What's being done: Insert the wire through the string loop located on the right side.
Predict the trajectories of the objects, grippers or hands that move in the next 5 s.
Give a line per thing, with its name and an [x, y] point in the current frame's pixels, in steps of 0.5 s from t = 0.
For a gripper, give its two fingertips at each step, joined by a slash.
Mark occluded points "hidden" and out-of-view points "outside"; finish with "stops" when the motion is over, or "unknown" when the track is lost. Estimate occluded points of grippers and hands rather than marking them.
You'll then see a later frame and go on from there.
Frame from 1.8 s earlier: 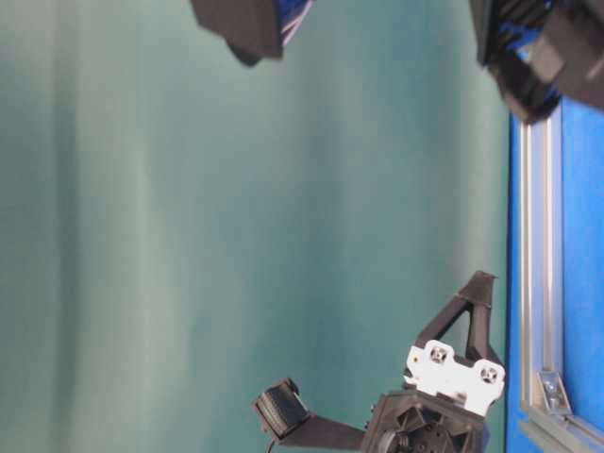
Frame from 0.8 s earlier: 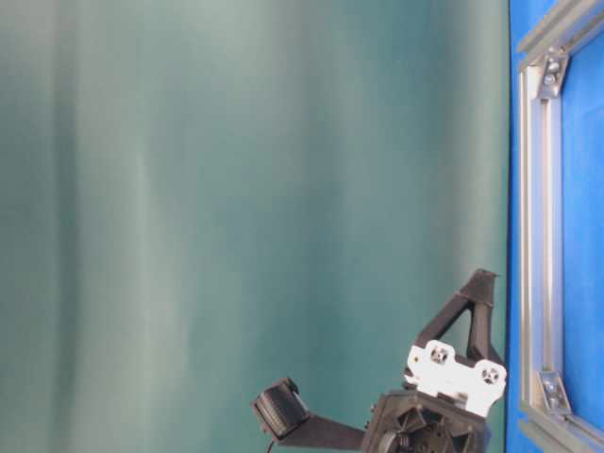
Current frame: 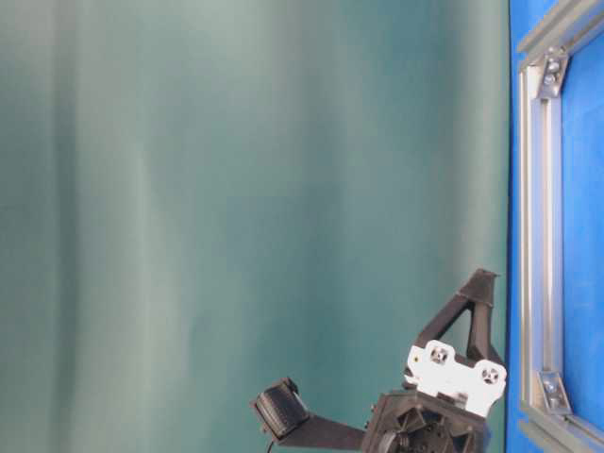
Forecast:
left gripper: [489, 271]/[489, 271] [489, 271]/[489, 271] [489, 271]/[489, 271] [489, 271]/[489, 271] [488, 271]/[488, 271] [488, 270]/[488, 270] [487, 270]/[487, 270] [532, 266]/[529, 265] [577, 261]/[573, 260] [583, 167]/[579, 166] [559, 10]/[559, 10]

